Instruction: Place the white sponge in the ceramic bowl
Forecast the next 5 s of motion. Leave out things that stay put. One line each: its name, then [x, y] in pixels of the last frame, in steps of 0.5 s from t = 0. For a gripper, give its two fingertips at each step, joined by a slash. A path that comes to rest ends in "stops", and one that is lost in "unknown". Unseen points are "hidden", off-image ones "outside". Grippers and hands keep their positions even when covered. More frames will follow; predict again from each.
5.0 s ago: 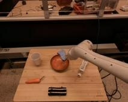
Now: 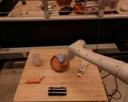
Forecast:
light blue cloth-like sponge: [60, 58] [60, 58] [61, 58] [61, 59] [61, 59] [61, 59] [62, 60] [62, 60] [62, 60] stops
robot's right gripper: [65, 61]/[65, 60] [66, 61]/[65, 61] [66, 62]/[65, 61] [66, 63]/[65, 62] [67, 63]/[65, 62] [67, 64]/[65, 62] [67, 64]/[65, 62] [67, 64]/[65, 63] [67, 64]/[66, 63] stops

